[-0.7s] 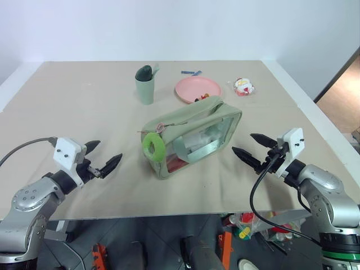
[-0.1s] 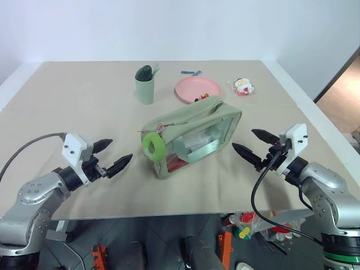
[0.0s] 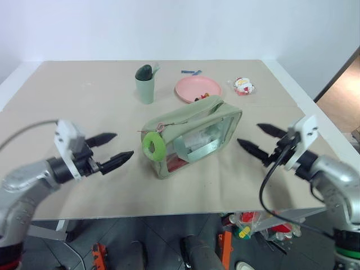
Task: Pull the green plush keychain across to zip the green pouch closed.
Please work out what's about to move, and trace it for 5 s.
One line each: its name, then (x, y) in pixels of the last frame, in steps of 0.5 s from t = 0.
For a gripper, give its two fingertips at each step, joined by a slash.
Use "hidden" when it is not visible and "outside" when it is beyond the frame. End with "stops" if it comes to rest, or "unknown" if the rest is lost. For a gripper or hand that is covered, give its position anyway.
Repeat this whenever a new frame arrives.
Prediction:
green zippered pouch: (191, 137) (191, 137) (189, 136) (182, 130) (180, 117) (181, 127) (180, 130) stops
green plush ring keychain: (154, 146) (154, 146) (150, 145) (136, 134) (130, 117) (130, 119) (130, 119) (137, 103) (146, 82) (164, 91) (166, 101)
left gripper: (117, 134)/(134, 151) (137, 132)/(151, 156) (153, 130)/(165, 160) (152, 128)/(164, 158) (149, 127)/(163, 154) (148, 116)/(163, 142) (121, 116)/(143, 129) (127, 102)/(142, 110) (141, 83)/(145, 87) (159, 89)/(166, 100) (154, 103)/(168, 125)
right gripper: (256, 124)/(237, 139) (245, 114)/(231, 130) (234, 107)/(225, 121) (228, 110)/(222, 115) (225, 105)/(219, 110) (226, 116)/(219, 121) (224, 125)/(218, 130) stops

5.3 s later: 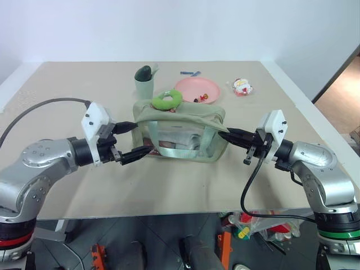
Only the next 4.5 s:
green zippered pouch: (179, 130) (179, 130) (182, 131) (187, 132) (190, 132) (189, 132) (192, 129) (195, 123) stops
green plush ring keychain: (167, 100) (167, 100) (169, 101) (172, 102) (174, 103) (178, 101) (205, 79) (262, 94) (250, 120) (244, 132)
left gripper: (138, 125)/(154, 147) (130, 116)/(148, 130) (138, 120)/(149, 127) (142, 121)/(149, 125) (144, 122)/(149, 125) (144, 122)/(148, 124) (147, 117)/(150, 118) (150, 113)/(154, 115) (146, 112)/(153, 115) (140, 109)/(153, 116)
right gripper: (224, 128)/(218, 132) (224, 128)/(218, 133) (214, 114)/(206, 121) (198, 91)/(186, 102) (185, 82)/(173, 94) (178, 96)/(175, 100) (206, 71)/(203, 74) (266, 88)/(262, 92) (250, 112)/(246, 119) (250, 113)/(241, 120)

